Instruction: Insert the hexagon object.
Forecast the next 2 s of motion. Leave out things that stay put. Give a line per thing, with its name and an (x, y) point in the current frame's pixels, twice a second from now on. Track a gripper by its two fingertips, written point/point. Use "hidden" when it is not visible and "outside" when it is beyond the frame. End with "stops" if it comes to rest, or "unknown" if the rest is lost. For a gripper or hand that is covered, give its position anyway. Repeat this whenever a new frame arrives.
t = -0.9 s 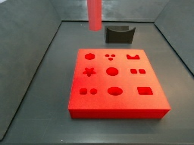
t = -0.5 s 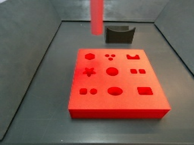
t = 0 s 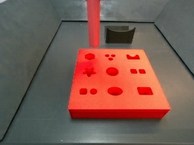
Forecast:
red hexagonal peg: (94, 19) (91, 24) (89, 29) (89, 33) (91, 37)
robot gripper: (86, 1)/(101, 1) (84, 9)/(98, 9) (81, 17)/(96, 17) (81, 23)/(96, 23) (84, 26)/(98, 26)

